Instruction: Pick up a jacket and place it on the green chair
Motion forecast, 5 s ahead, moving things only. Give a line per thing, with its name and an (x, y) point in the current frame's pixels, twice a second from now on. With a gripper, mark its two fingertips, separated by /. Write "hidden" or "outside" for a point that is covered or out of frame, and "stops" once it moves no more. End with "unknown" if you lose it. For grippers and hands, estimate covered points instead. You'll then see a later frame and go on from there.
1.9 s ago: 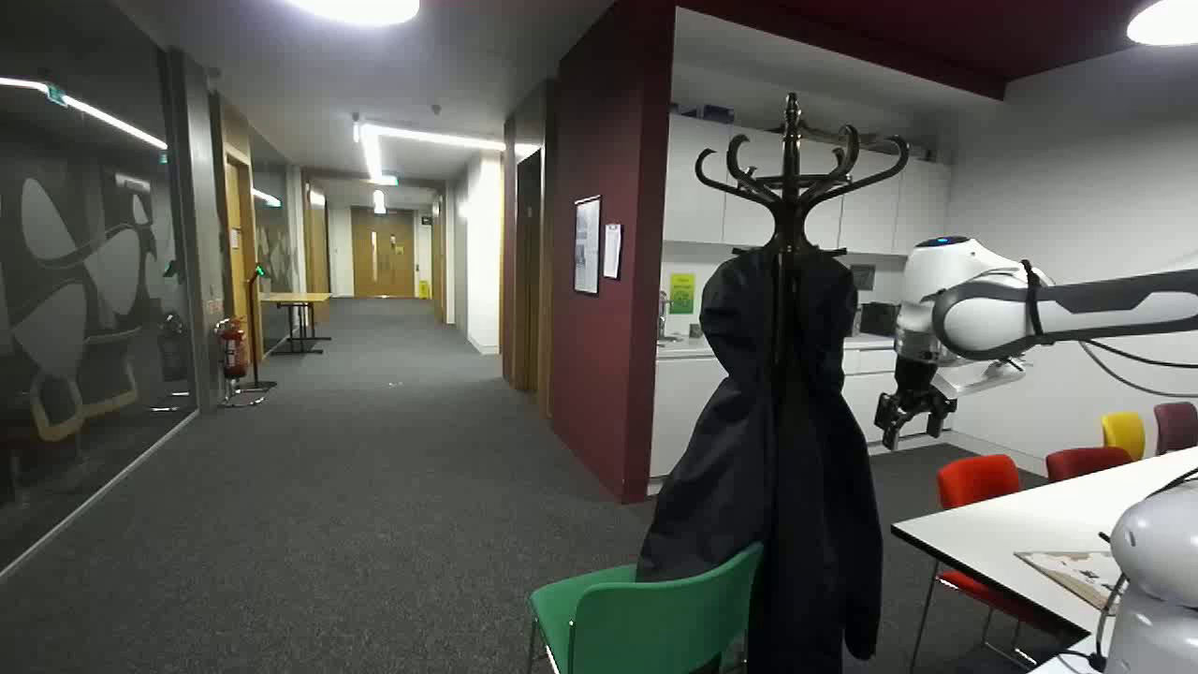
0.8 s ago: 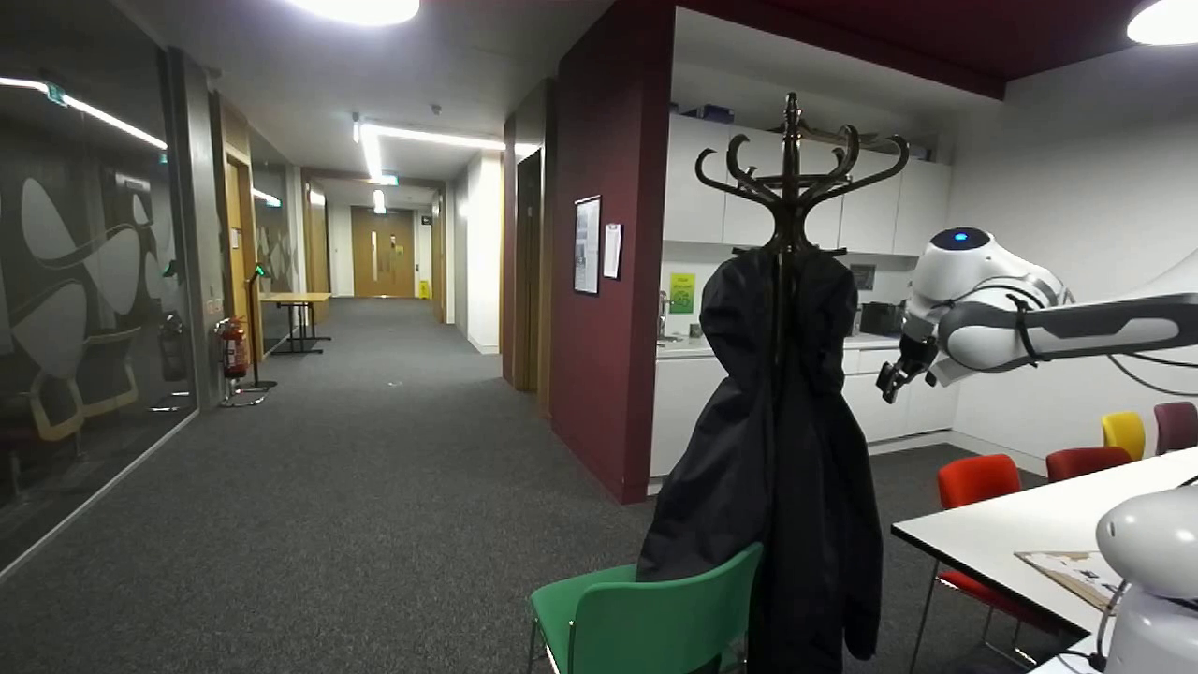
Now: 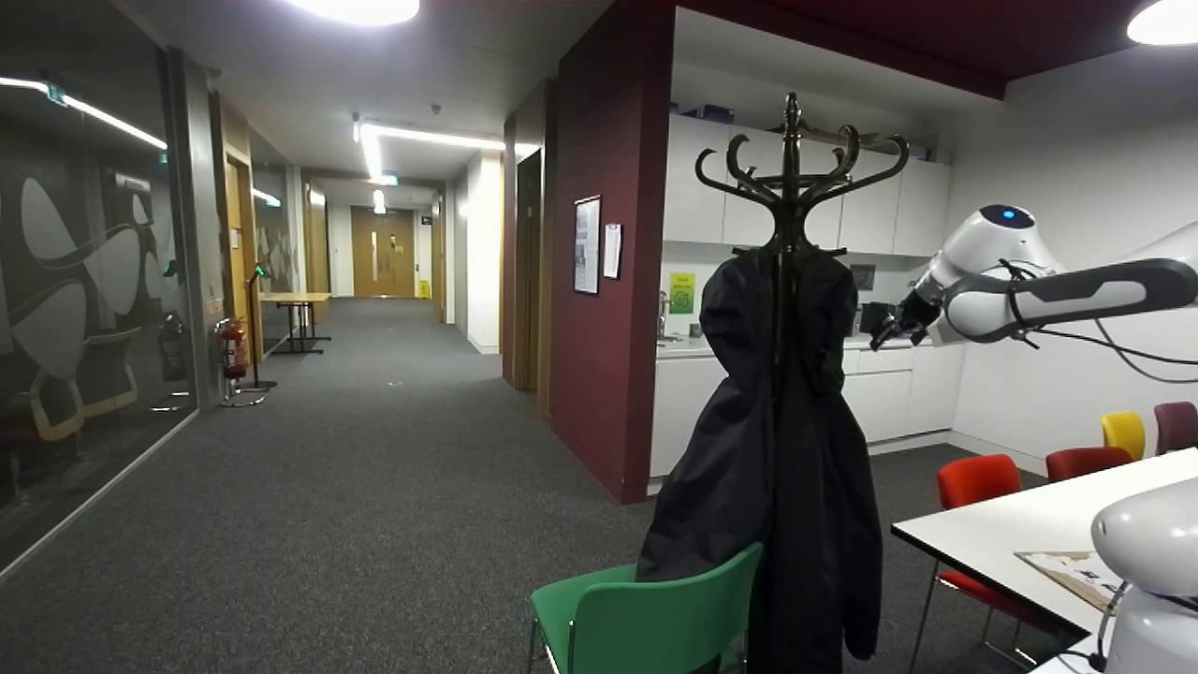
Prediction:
gripper: (911, 340)/(874, 346) (903, 339)/(867, 344) (901, 317)/(864, 321) (901, 309)/(863, 313) (868, 302)/(833, 305) (857, 273)/(823, 276) (850, 285)/(817, 290) (834, 288)/(818, 291) (828, 268)/(827, 268) (813, 251)/(812, 251) (786, 256)/(785, 257)

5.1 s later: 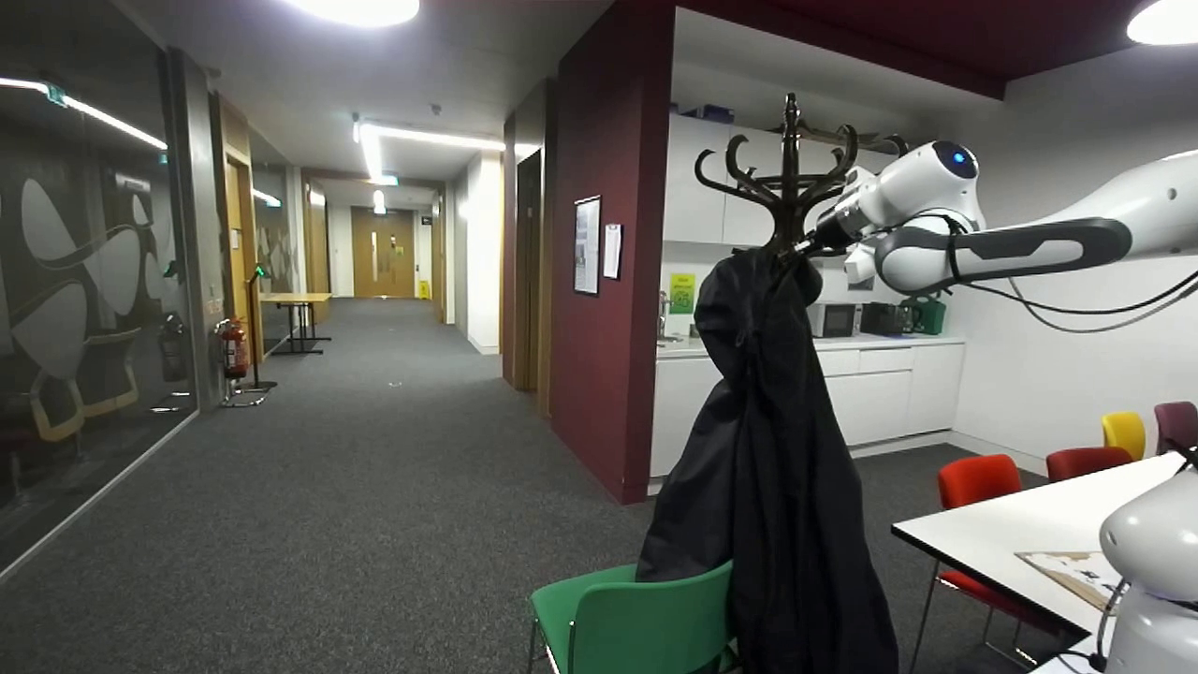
black jacket: (805, 496) (770, 510) (752, 513) (746, 514) (749, 520) (756, 528) (762, 530) (760, 545) (756, 567) (751, 588) hidden
gripper: (783, 258)/(783, 258) (775, 283)/(774, 283) (756, 297)/(755, 297) (753, 295)/(752, 295) (765, 305)/(764, 305) (748, 324)/(747, 325) (732, 321)/(732, 322) (716, 320)/(715, 320) (704, 322)/(703, 322) (705, 309)/(696, 314) (713, 289)/(689, 298)

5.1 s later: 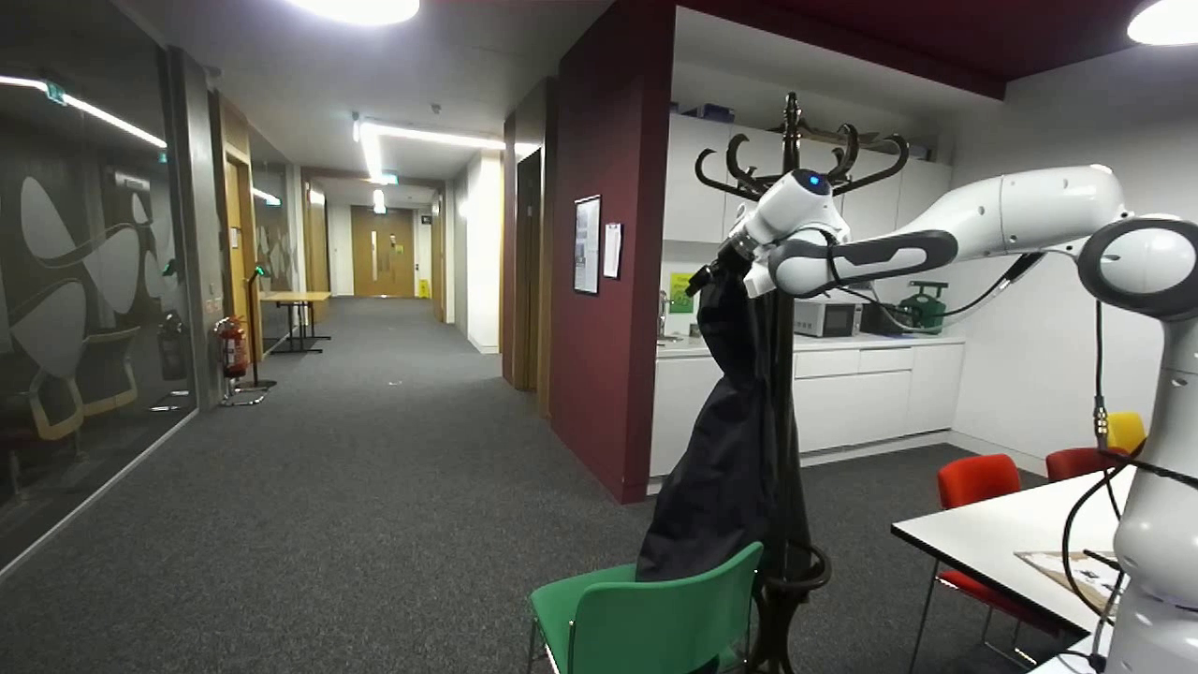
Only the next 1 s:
gripper: (714, 284)/(688, 294) (734, 246)/(705, 256) (777, 236)/(743, 244)

